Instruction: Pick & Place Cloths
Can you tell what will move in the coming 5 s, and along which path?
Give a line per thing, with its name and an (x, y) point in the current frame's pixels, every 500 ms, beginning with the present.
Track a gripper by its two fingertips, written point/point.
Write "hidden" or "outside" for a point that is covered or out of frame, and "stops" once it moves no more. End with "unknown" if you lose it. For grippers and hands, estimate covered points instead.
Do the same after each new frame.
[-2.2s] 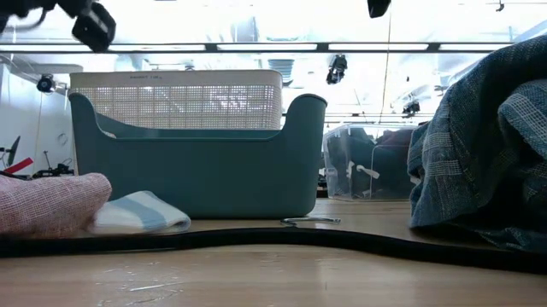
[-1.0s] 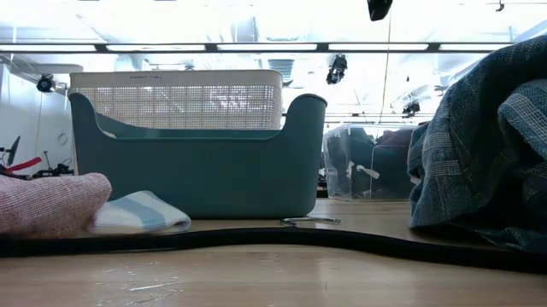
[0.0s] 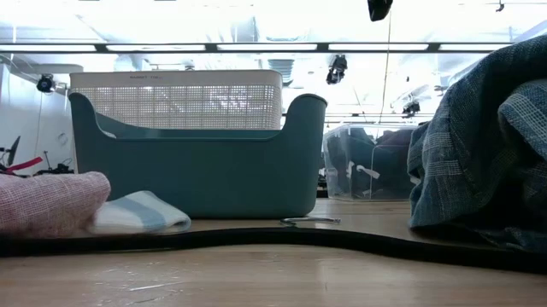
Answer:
pink cloth: (47, 205) (45, 205) (42, 191) (37, 101) (60, 72) (104, 59) (147, 46) (172, 55) (185, 77) (195, 96) hidden
robot's left gripper: outside outside outside outside outside outside outside outside (208, 56)/(209, 57) (207, 67)/(209, 68) (203, 70)/(208, 72)

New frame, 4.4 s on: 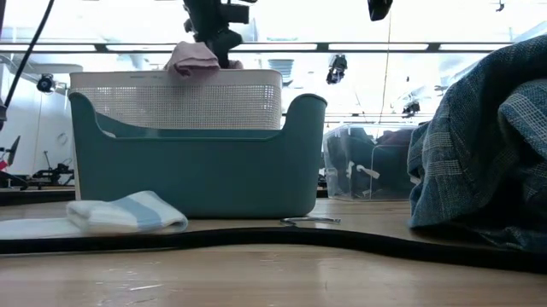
blue plaid cloth: (485, 152) (485, 152) (485, 152) (485, 152) (485, 152) (485, 152) (484, 157) (485, 178) (479, 181) (457, 118) (423, 70)
robot's left gripper: (214, 66)/(215, 67) (197, 70)/(201, 74) (214, 66)/(218, 61) (198, 19)/(192, 4) outside outside outside stops
robot's right gripper: outside outside outside outside outside outside outside outside outside (518, 73)/(515, 74) outside

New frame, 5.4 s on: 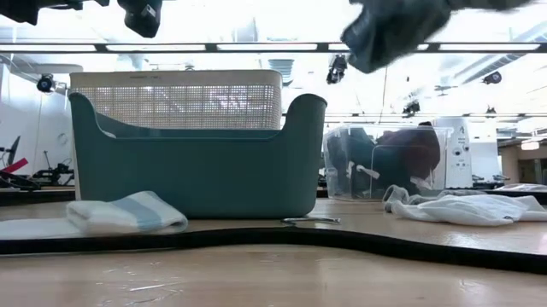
blue plaid cloth: (406, 23) (359, 15) (343, 13) (327, 10) (296, 10) (251, 24) (215, 59) (197, 105) (190, 125) stops
robot's right gripper: outside outside outside outside outside outside (234, 15)/(236, 16) (227, 47)/(232, 51) (235, 41)/(248, 52) (290, 13)/(296, 23) (354, 51)/(351, 57)

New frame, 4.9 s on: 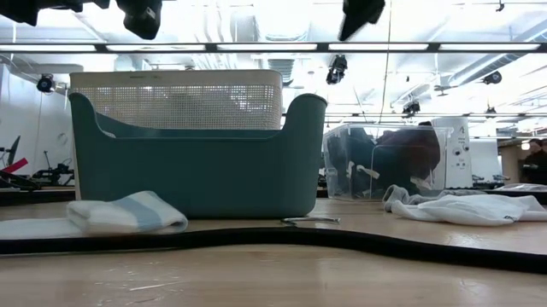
gray sock: (427, 200) (427, 200) (427, 200) (426, 200) (425, 200) (399, 173) (356, 130) (314, 86) (279, 98) (247, 123) hidden
robot's right gripper: (344, 33)/(342, 41) (379, 125)/(377, 126) (401, 172)/(399, 168) (394, 193)/(393, 185) (388, 196)/(389, 192) (385, 192)/(385, 192) (348, 136)/(348, 136) (308, 48)/(308, 48) outside (248, 43)/(250, 45) (295, 66)/(300, 71)

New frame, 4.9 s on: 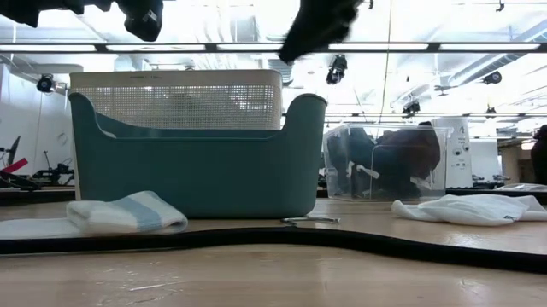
white sock with small logo: (473, 210) (473, 210) (473, 210) (463, 209) (444, 205) (416, 183) (397, 136) (349, 67) (284, 41) (259, 58) (261, 81)
robot's left gripper: outside outside outside (183, 9)/outside outside (184, 0)/outside stops
robot's right gripper: (279, 56)/(284, 62) (406, 116)/(405, 121) (481, 195)/(480, 187) (471, 214)/(469, 208) (452, 205)/(451, 205) (428, 165)/(428, 165) (405, 84)/(404, 85) (359, 19)/(359, 20) (299, 1)/(300, 1) (273, 25)/(273, 26) (269, 49)/(274, 51)

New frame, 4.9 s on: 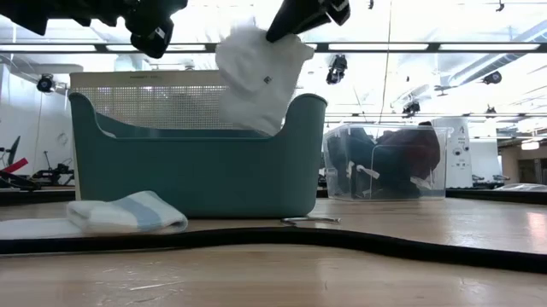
white sock with blue stripes: (100, 217) (100, 217) (100, 217) (100, 217) (102, 217) (106, 217) (108, 175) (109, 123) (124, 97) (159, 111) (195, 124)
robot's left gripper: (184, 3)/outside (167, 9)/outside outside outside outside outside outside (46, 0)/outside outside (189, 7)/(190, 7) (196, 48)/(196, 46)
robot's right gripper: (270, 40)/(273, 41) (258, 54)/(268, 57) (257, 67)/(272, 70) (252, 62)/(271, 68) (251, 61)/(272, 68) (253, 62)/(271, 68) (257, 69)/(272, 73) (261, 78)/(275, 81) (260, 80)/(276, 84) (261, 82)/(277, 85) (270, 95)/(281, 96)

